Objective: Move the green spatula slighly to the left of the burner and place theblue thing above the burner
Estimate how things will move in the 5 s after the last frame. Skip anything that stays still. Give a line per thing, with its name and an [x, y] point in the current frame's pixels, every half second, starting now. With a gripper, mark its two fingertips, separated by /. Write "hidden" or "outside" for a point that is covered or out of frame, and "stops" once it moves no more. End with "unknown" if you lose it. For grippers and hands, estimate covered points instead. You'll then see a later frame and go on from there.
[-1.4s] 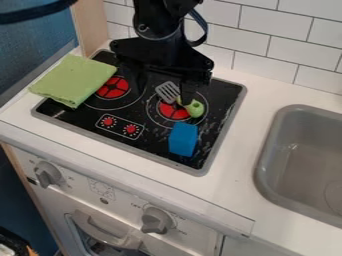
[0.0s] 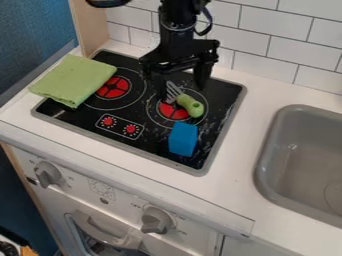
green-handled spatula: [181, 100] [181, 100] [184, 99] [182, 91] [173, 81] [161, 148] [166, 188] [180, 164] [192, 141] [200, 119] [205, 103]
blue block: [183, 139] [183, 139] [183, 139] [183, 139] [183, 139] hidden hidden hidden hidden hidden [187, 81]
black robot gripper: [162, 100]/[200, 90] [170, 111]/[204, 100] [179, 118]/[205, 108] [175, 111]/[197, 106] [162, 99]/[187, 98] [145, 168]/[176, 175] [147, 212]/[177, 222] [163, 187]/[192, 195] [178, 162]/[204, 168] [189, 139]/[213, 143] [196, 122]/[218, 125]

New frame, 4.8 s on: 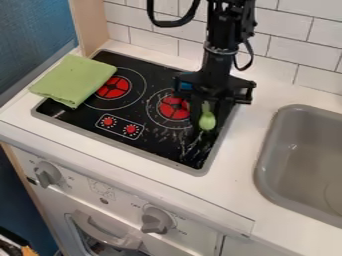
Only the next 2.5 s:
green-handled spatula: [205, 106] [202, 108] [199, 122] [197, 123] stops
black robot gripper: [196, 125]/[219, 127] [191, 127]/[215, 131] [188, 141]/[212, 144] [177, 125]/[213, 132] [168, 107]/[213, 116] [165, 91]/[212, 99]

